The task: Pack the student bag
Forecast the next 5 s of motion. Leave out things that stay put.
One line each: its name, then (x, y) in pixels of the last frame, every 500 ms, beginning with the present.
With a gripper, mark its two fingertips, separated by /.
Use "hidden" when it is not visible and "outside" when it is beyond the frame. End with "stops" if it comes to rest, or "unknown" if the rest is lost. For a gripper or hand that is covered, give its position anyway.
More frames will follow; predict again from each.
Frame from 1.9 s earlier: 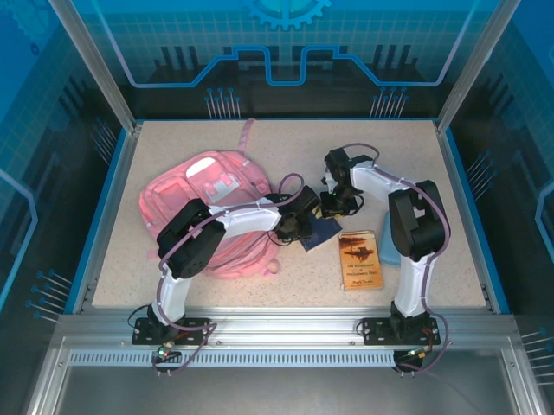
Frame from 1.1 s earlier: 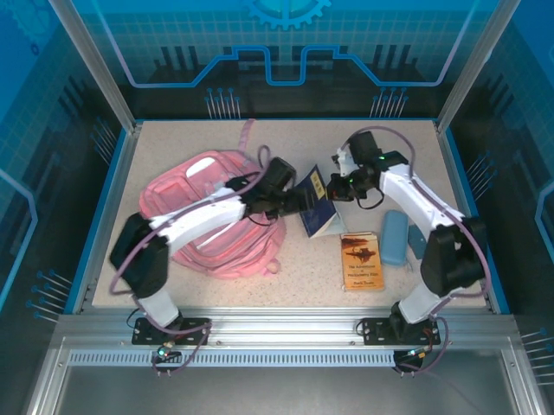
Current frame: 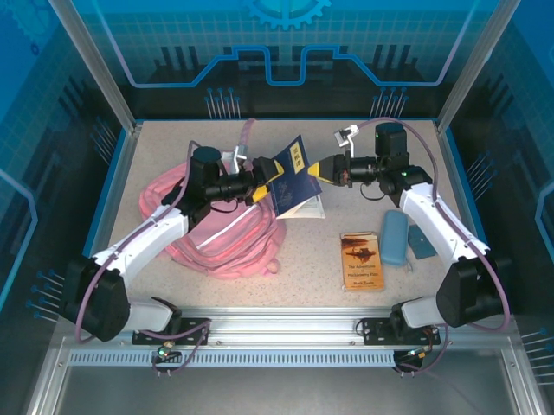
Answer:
dark blue book: (295, 178) (288, 175) (276, 170) (260, 151) (253, 143) (270, 149) (293, 158) (311, 170) (316, 175) stops
robot's left gripper: (271, 188)/(283, 171) (280, 182)/(287, 166) (273, 171)/(274, 169) (258, 152)/(259, 150) (251, 140)/(251, 138) (248, 144)/(249, 140) (234, 190)/(251, 171) (229, 205)/(252, 206) (226, 225)/(245, 232) (229, 228)/(250, 238) (233, 229)/(250, 238)
robot's right gripper: (310, 172)/(310, 172) (308, 171)/(308, 171) (310, 170)/(316, 177) (290, 170)/(296, 188) (266, 153)/(266, 170) (261, 156)/(261, 158) (293, 165)/(294, 167) (321, 181)/(324, 182) stops

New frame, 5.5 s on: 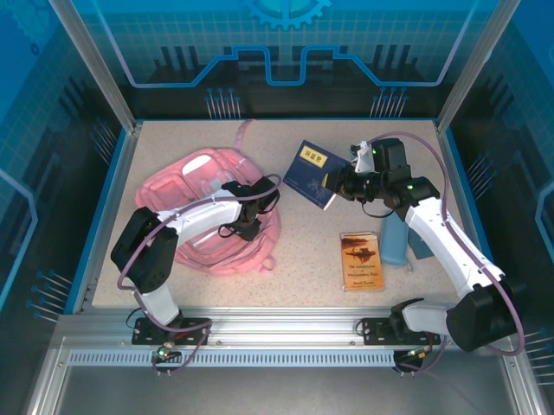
pink backpack: (210, 211) (218, 212) (242, 213) (243, 212) (243, 211) (233, 211) (216, 214) (212, 214) stops
dark blue book: (316, 175) (328, 178) (295, 202) hidden hidden hidden hidden hidden hidden hidden hidden
orange book: (361, 261) (361, 261) (361, 261) (361, 261) (361, 261) (361, 261) (361, 261) (351, 253) (340, 243) (333, 234) (333, 235)
robot's left gripper: (234, 226)/(244, 232) (235, 202)/(238, 203) (245, 176)/(247, 177) (247, 174)/(249, 174) (247, 173)/(248, 173) (242, 172)/(243, 172) (227, 204)/(237, 205) (222, 206)/(250, 204) (241, 210)/(269, 208) (277, 220)/(298, 218) (302, 232)/(320, 232)
robot's right gripper: (324, 183)/(326, 184) (335, 187)/(337, 189) (303, 207)/(305, 208) (269, 211)/(270, 213) (240, 206)/(245, 210) (264, 209)/(277, 219) (331, 213)/(351, 223) (341, 249)/(362, 259) (318, 221)/(335, 232) (337, 228)/(357, 233) (337, 233)/(351, 235)

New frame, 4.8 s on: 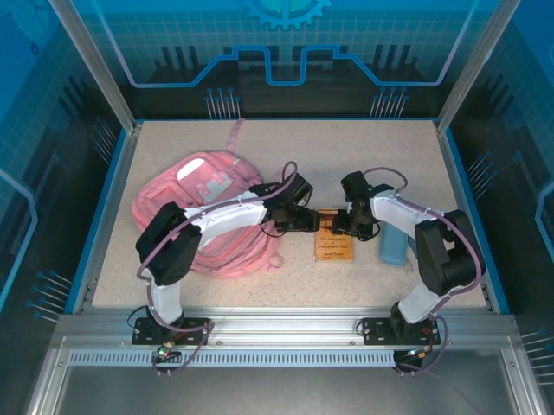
orange book: (333, 234) (332, 235) (328, 234) (325, 233) (314, 218) (302, 202) (288, 183) (272, 162) (267, 155) (284, 160) (311, 172)
robot's left gripper: (295, 227)/(313, 227) (308, 235)/(324, 235) (311, 235)/(320, 236) (305, 233)/(320, 234) (274, 201)/(297, 193) (285, 199)/(297, 188) (277, 181)/(281, 177) (260, 158)/(263, 153) (259, 153)/(260, 148) (255, 161)/(259, 148) (225, 209)/(248, 197)
robot's right gripper: (337, 233)/(352, 236) (336, 234)/(348, 236) (338, 233)/(345, 234) (341, 230)/(341, 230) (329, 206)/(329, 206) (316, 193)/(316, 193) (319, 184)/(328, 196) (295, 175)/(298, 195) (276, 162)/(275, 180) (277, 172)/(277, 177) (320, 182)/(322, 186)

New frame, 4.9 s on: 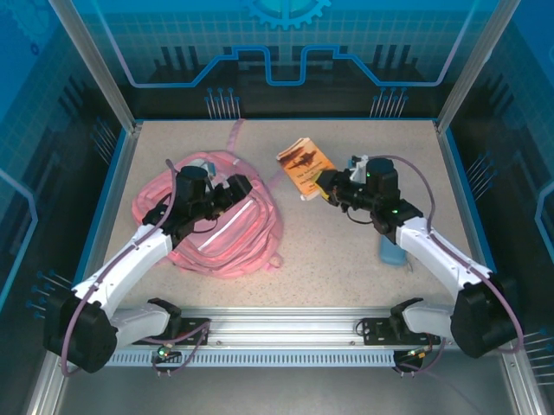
pink backpack: (209, 214) (209, 214) (209, 214) (209, 214) (219, 215) (229, 216) (239, 217) (244, 215) (247, 214) stops
orange book: (308, 169) (325, 186) (325, 188) (325, 189) (316, 195) (308, 200) (299, 205) hidden hidden hidden hidden
robot's left gripper: (229, 200)/(249, 185) (223, 211)/(249, 214) (234, 224)/(249, 230) (234, 225)/(252, 233) (237, 225)/(247, 229) (239, 207)/(241, 207) (242, 184)/(243, 184) (247, 179)/(248, 179) (248, 178)/(249, 178) (251, 179)/(252, 179) (259, 180)/(269, 182)
robot's right gripper: (313, 179)/(315, 183) (329, 196)/(332, 200) (329, 198)/(333, 202) (330, 199)/(333, 203) (330, 199)/(333, 203) (332, 201)/(335, 205) (309, 214)/(313, 217) (269, 216)/(272, 218) (242, 203)/(246, 207) (261, 205)/(274, 219) (320, 205)/(336, 219)

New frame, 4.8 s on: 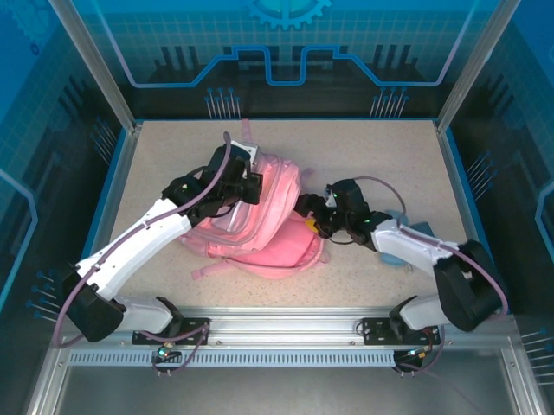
pink backpack: (250, 216) (249, 218) (249, 218) (264, 213) (276, 207) (280, 202) (279, 202) (278, 202) (278, 201) (274, 198) (270, 195)
robot's left gripper: (257, 181)/(258, 181) (234, 194)/(261, 192) (197, 243)/(221, 228) (220, 236)/(240, 223) (234, 211)/(255, 201) (227, 239)/(242, 236) (226, 253)/(236, 253) (229, 251)/(233, 251) (234, 250)/(234, 250) (235, 249)/(236, 249) (247, 259)/(248, 259)
robot's right gripper: (293, 207)/(306, 222) (335, 211)/(355, 223) (283, 197)/(304, 197) (299, 212)/(317, 214) (315, 210)/(331, 217) (316, 194)/(331, 201) (314, 203)/(330, 209) (294, 242)/(310, 245) (286, 258)/(303, 260) (276, 246)/(291, 249) (273, 239)/(287, 244)

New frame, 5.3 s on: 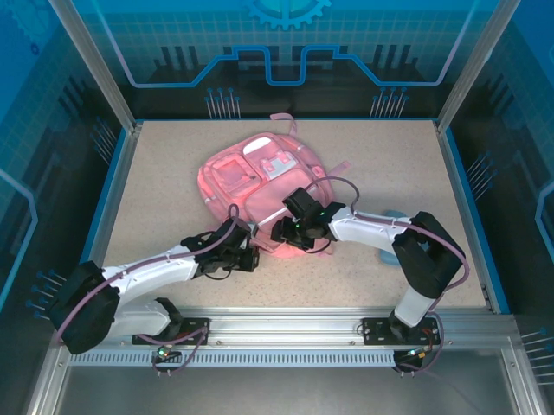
robot's left gripper: (256, 260)/(257, 260) (233, 240)/(251, 238) (206, 231)/(227, 219) (193, 232)/(214, 215) (193, 232)/(213, 215) (193, 232)/(213, 214) (203, 234)/(219, 217) (230, 237)/(237, 226) (240, 231)/(241, 230) (240, 230)/(240, 230) (238, 225)/(238, 224)
robot's right gripper: (275, 238)/(289, 242) (284, 236)/(300, 238) (249, 260)/(263, 258) (244, 254)/(259, 255) (251, 254)/(261, 256) (256, 253)/(258, 254) (256, 251)/(257, 251) (253, 251)/(254, 251) (260, 255)/(261, 254) (306, 252)/(306, 252) (321, 239)/(322, 238)

